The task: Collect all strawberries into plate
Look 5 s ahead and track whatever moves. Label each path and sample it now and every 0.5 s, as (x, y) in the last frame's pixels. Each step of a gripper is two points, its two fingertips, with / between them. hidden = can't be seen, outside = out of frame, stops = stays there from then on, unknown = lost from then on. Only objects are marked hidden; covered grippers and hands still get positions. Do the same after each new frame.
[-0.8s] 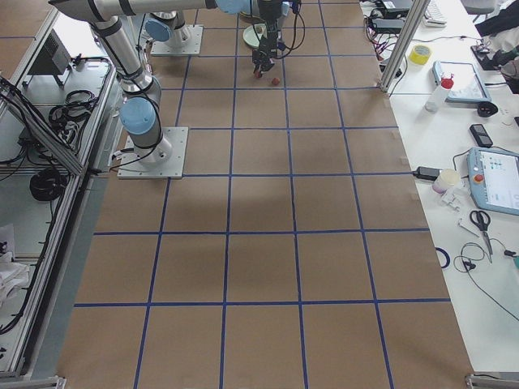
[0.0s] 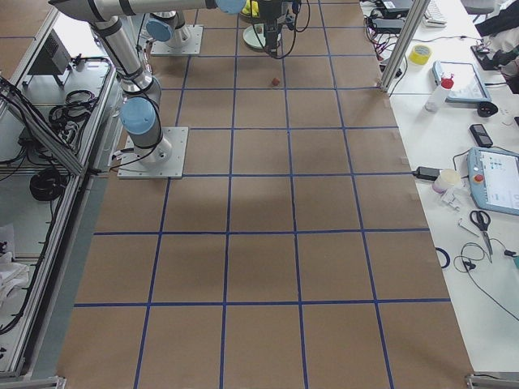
robot's left gripper: (266, 49)/(268, 53) (267, 35)/(269, 40) (265, 29)/(266, 34) (263, 28)/(265, 37) (268, 38)/(275, 49) (269, 55)/(281, 62) (276, 65)/(284, 72) (272, 75)/(277, 83) (271, 80)/(274, 86) (273, 80)/(274, 80) (275, 67)/(275, 67)

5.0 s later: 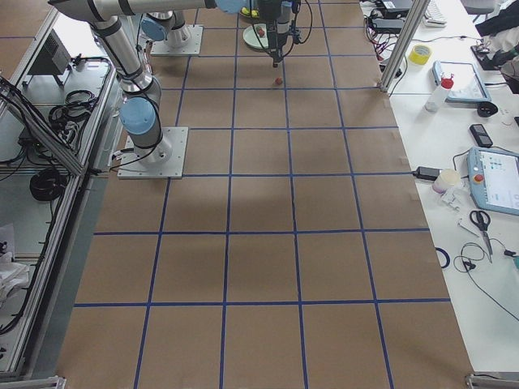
robot's left gripper: (275, 67)/(275, 67) (275, 65)/(276, 67) (282, 68)/(283, 78) (280, 76)/(281, 85) (281, 78)/(281, 81) (279, 66)/(278, 71) (271, 44)/(271, 49) (270, 26)/(269, 31) (269, 27)/(268, 34) (274, 12)/(274, 22) outside/(284, 1)

